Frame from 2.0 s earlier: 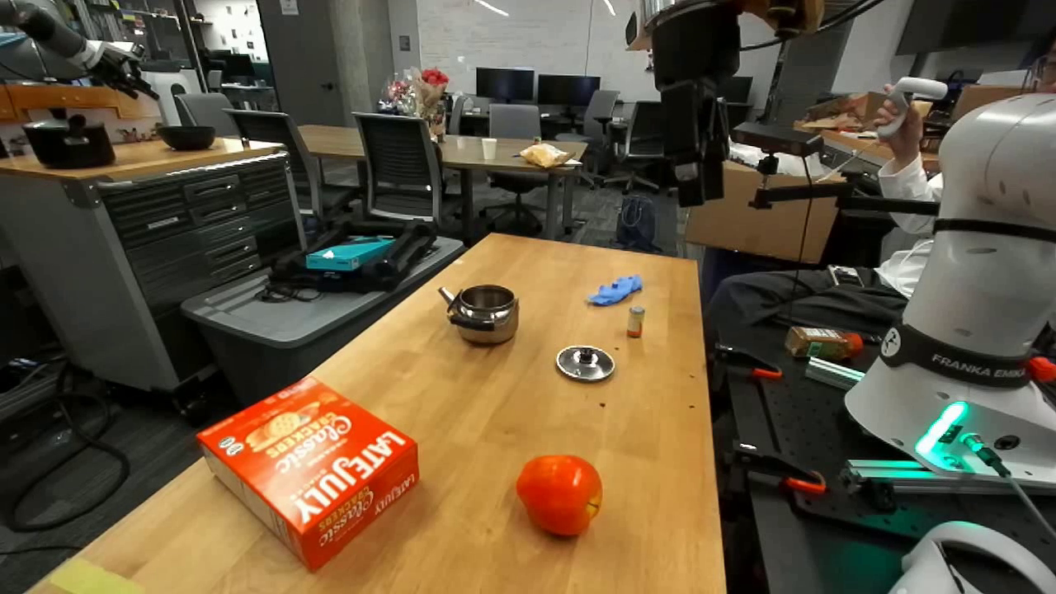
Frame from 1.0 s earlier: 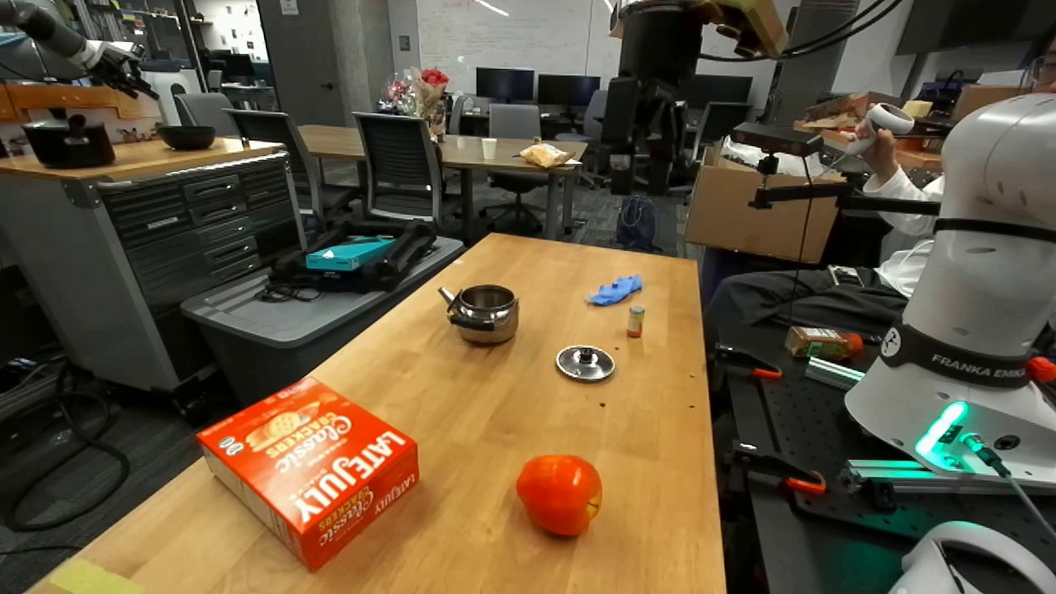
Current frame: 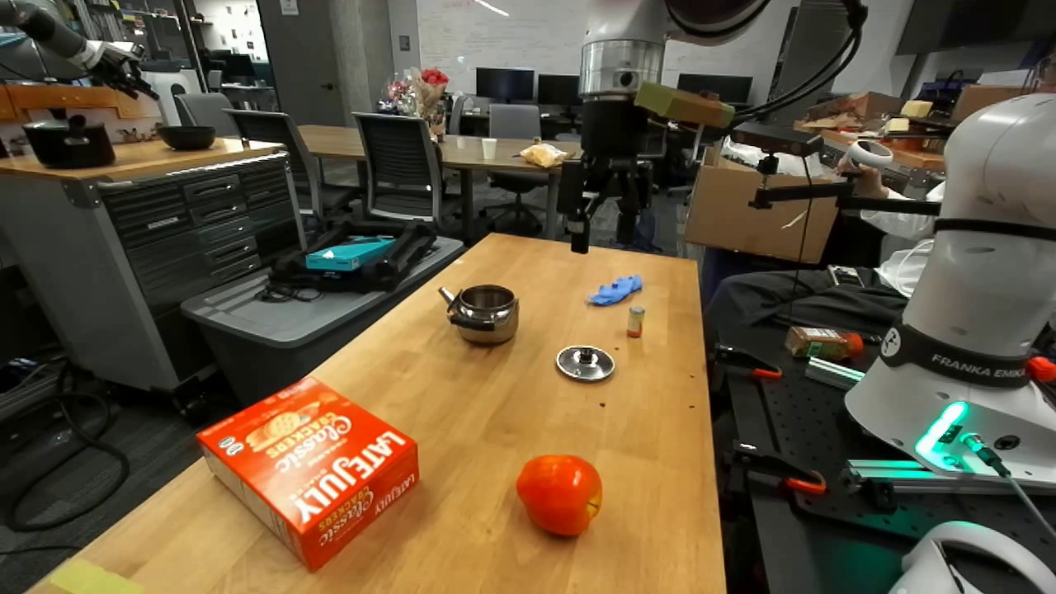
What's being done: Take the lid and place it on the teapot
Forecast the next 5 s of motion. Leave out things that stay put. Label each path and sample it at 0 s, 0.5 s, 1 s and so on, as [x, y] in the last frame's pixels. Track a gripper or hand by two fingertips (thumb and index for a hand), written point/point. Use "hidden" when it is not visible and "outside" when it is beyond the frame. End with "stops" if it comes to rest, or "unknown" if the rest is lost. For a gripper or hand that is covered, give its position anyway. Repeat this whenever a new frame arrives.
round steel lid: [586, 363] [586, 363] [586, 363] [586, 363] [586, 363] [586, 363] [586, 363] [586, 363] [587, 362] [588, 361] [578, 340]
human hand: [860, 163]/[845, 165] [854, 180]/[839, 182] [849, 196]/[834, 199] [851, 211]/[835, 213] [856, 225]/[838, 225] [866, 227]/[847, 229] [874, 230]/[853, 233] [876, 231]/[855, 234] [875, 229]/[854, 232] [869, 216]/[850, 219] [856, 180]/[840, 183]
gripper: [623, 244]/[582, 253] [612, 261]/[569, 271] [603, 281]/[559, 292] [597, 297]/[554, 310] [597, 315]/[555, 329] [594, 325]/[553, 340] [603, 331]/[563, 348] [609, 337]/[571, 355] [601, 350]/[584, 358] [597, 351]/[585, 356] [588, 331]/[575, 336]

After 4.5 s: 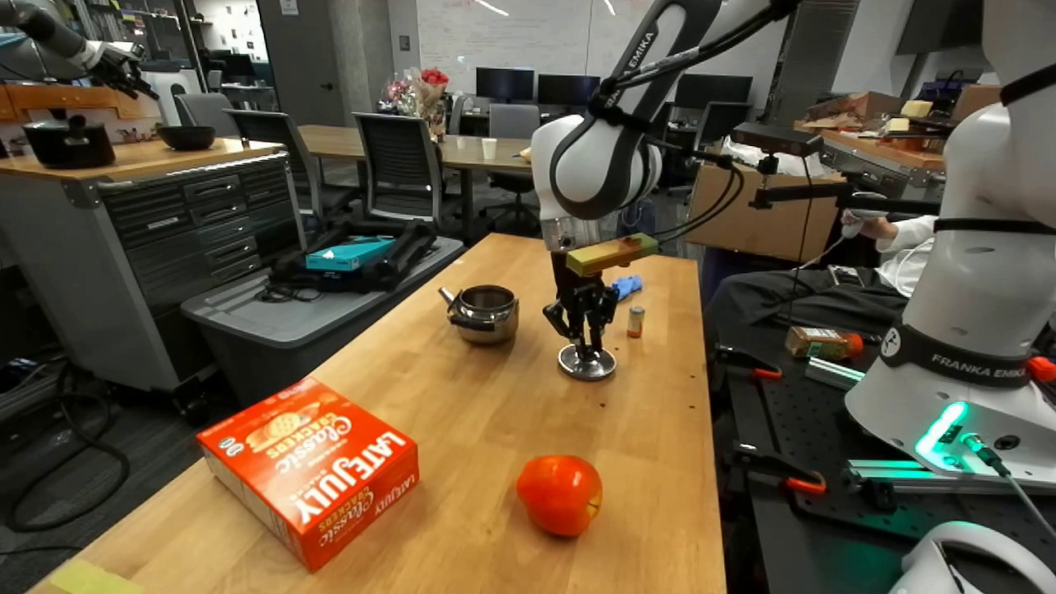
round steel lid: [587, 361] [577, 337] [569, 299] [545, 270] [523, 249] [508, 239] [492, 229] [492, 253] [492, 277] [500, 279] [502, 284]
human hand: [868, 214]/[850, 218] [855, 179]/[838, 183] [832, 170]/[815, 173] [811, 172]/[796, 177] [797, 177]/[782, 184] [794, 187]/[779, 193] [790, 196]/[776, 203] [792, 203]/[776, 210] [794, 210]/[777, 218] stops
gripper: [597, 351]/[584, 356] [588, 329]/[575, 334] [581, 288]/[567, 292] [556, 259]/[541, 260] [537, 238]/[521, 238] [518, 236]/[502, 235] [504, 223]/[489, 222] [504, 254]/[489, 255] [504, 269]/[489, 270] [511, 272]/[496, 273] [512, 277]/[497, 278]

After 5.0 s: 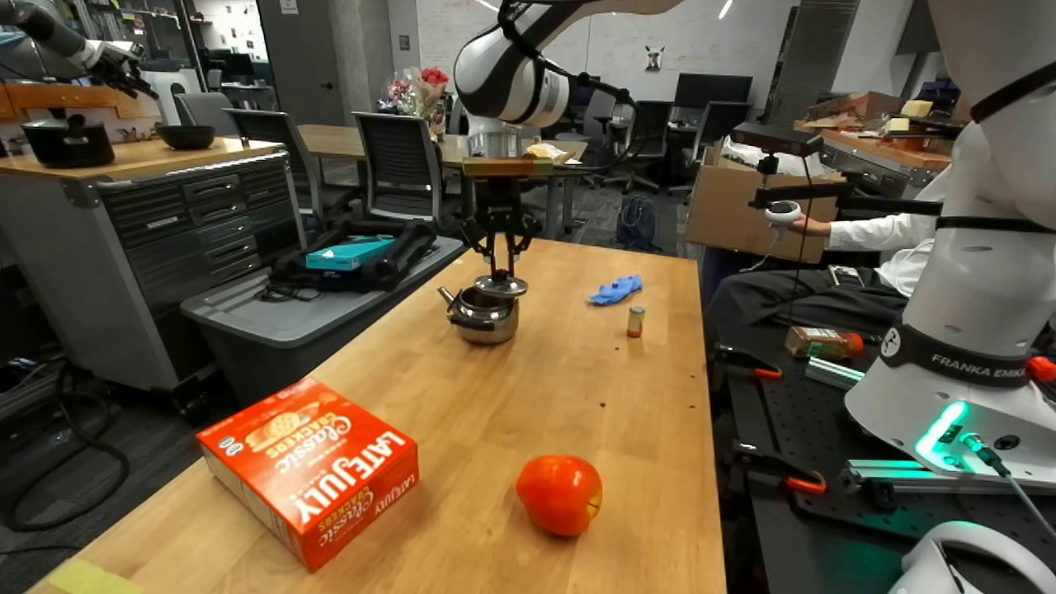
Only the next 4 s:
human hand: [790, 213]/[774, 223] [790, 215]/[774, 225] [790, 219]/[774, 229] [790, 221]/[774, 231] [790, 221]/[774, 231] [792, 218]/[775, 228] [816, 177]/[799, 182] [841, 134]/[824, 132] [863, 96]/[846, 89]
gripper: [512, 277]/[497, 278] [497, 273]/[482, 273] [497, 276]/[482, 276] [499, 283]/[485, 283] [500, 284]/[485, 285] [508, 286]/[493, 288] [519, 277]/[482, 281] [534, 211]/[482, 214] [594, 164]/[556, 176]

